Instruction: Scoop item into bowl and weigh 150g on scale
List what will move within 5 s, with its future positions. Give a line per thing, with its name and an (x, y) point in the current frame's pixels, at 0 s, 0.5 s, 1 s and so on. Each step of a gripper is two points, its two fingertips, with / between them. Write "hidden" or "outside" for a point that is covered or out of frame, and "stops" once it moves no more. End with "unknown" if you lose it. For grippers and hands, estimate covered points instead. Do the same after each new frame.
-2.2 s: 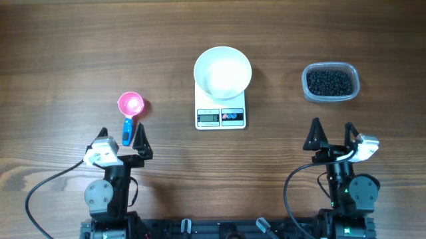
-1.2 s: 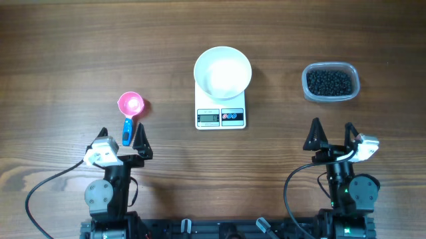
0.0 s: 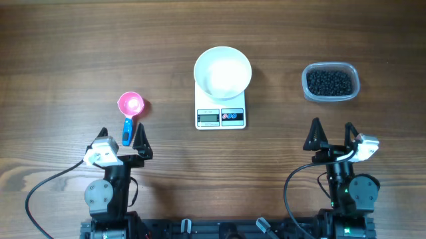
robot's left gripper: (106, 129)/(140, 125) (106, 129)/(140, 125) (106, 129)/(140, 125) (106, 129)/(140, 125) (106, 129)/(140, 125) (108, 127)/(142, 125) (107, 124)/(140, 121) (105, 87)/(140, 84) (105, 66)/(138, 62) (112, 91)/(135, 91) (114, 97)/(131, 97)
robot's right gripper: (316, 119)/(347, 123) (316, 119)/(347, 123) (316, 119)/(347, 123) (316, 119)/(347, 123) (316, 119)/(347, 123) (317, 119)/(342, 124) (309, 113)/(338, 117) (311, 84)/(342, 91) (304, 79)/(335, 88) (298, 82)/(326, 93) (297, 83)/(324, 94)

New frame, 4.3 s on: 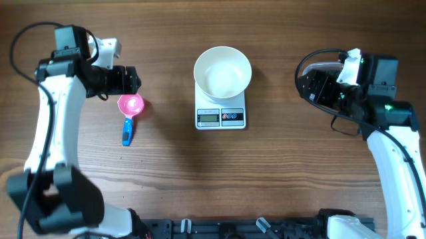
pink scoop with blue handle: (130, 114) (130, 114) (130, 114) (134, 107) (132, 73) (174, 50) (203, 52) (210, 52) (215, 53) (218, 56) (235, 60)
robot's left gripper: (113, 83)/(140, 84) (117, 94)/(134, 94) (118, 102)/(131, 101) (125, 101)/(126, 101) (117, 71)/(117, 71) (160, 56)/(161, 56) (189, 63)/(189, 63) (197, 65)/(197, 65) (204, 67)/(204, 67) (205, 68)/(206, 67) (191, 79)/(209, 53)
robot's right gripper: (299, 81)/(327, 91) (297, 83)/(324, 94) (296, 84)/(323, 95) (295, 85)/(322, 97) (282, 82)/(306, 89) (229, 67)/(246, 66) (228, 54)/(243, 56) (229, 52)/(237, 53) (229, 52)/(235, 54) (231, 54)/(232, 54) (237, 60)/(239, 60)

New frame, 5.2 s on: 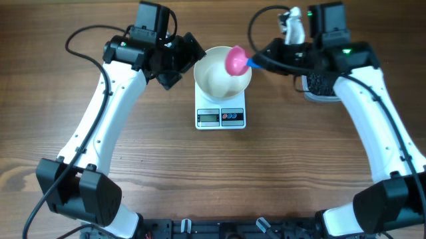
pink scoop with blue handle: (245, 62) (314, 60) (335, 70) (338, 73) (340, 76) stops
robot's left gripper: (182, 74)/(205, 54) (171, 58)/(200, 51) (204, 83)/(227, 83) (225, 114)/(225, 114) (227, 113)/(227, 113) (226, 116)/(226, 116) (226, 116)/(226, 116) (227, 115)/(227, 115) (224, 113)/(224, 113) (216, 116)/(216, 116) (188, 105)/(188, 105)
robot's right gripper: (256, 59)/(258, 60) (320, 61)/(323, 61) (346, 74)/(349, 75) (345, 75)/(347, 76) stops

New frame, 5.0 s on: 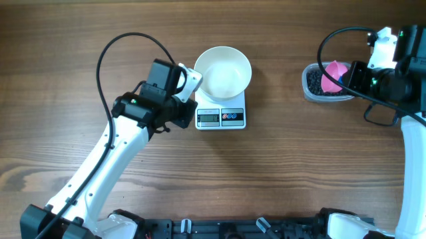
pink scoop with blue handle: (339, 78) (340, 77) (340, 76) (342, 74) (344, 73) (346, 76) (341, 80) (337, 80) (344, 80) (332, 75) (298, 70)
robot's left gripper: (188, 105)/(188, 105) (185, 103)/(189, 107) (175, 94)/(199, 117) stops
robot's right gripper: (344, 78)/(347, 78) (344, 76)/(347, 77) (345, 76)/(347, 76) (345, 75)/(347, 76) (345, 73)/(348, 73) (347, 73)/(350, 73) (334, 79)/(336, 79) (337, 83)/(339, 83) (358, 81)/(360, 82) (347, 77)/(348, 78) (303, 70)/(304, 71)

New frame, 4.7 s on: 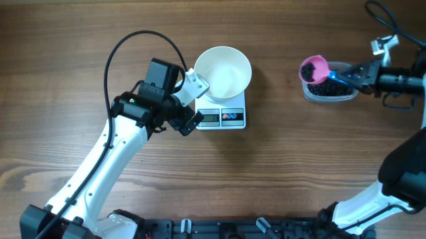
pink scoop with blue handle: (323, 72) (281, 68) (239, 64) (231, 64) (254, 65) (292, 66) (325, 68) (341, 73) (339, 76) (332, 77) (335, 79)
robot's right gripper: (336, 74)/(336, 75) (277, 71)/(278, 71) (238, 68)/(241, 68) (236, 62)/(239, 61) (238, 58)/(241, 57) (305, 59)/(308, 59) (330, 69)/(333, 69) (344, 70)/(347, 70) (342, 72)/(345, 72) (319, 75)/(321, 76) (339, 79)/(341, 80)

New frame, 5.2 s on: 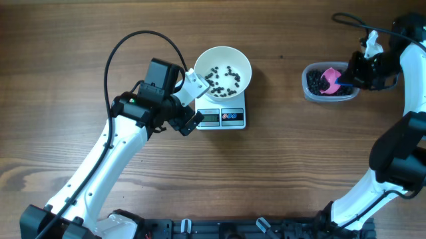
pink scoop with blue handle: (337, 81) (344, 77) (351, 73) (338, 84) (338, 82) (343, 82) (351, 72) (287, 54) (255, 56) (239, 56) (237, 48)
robot's right gripper: (340, 81)/(342, 82) (342, 69)/(344, 69) (347, 69)/(350, 69) (331, 85)/(334, 84) (334, 87)/(336, 88) (344, 84)/(346, 85) (359, 78)/(359, 79) (296, 59)/(297, 60) (246, 64)/(248, 64) (239, 66)/(241, 65) (241, 58)/(243, 57)

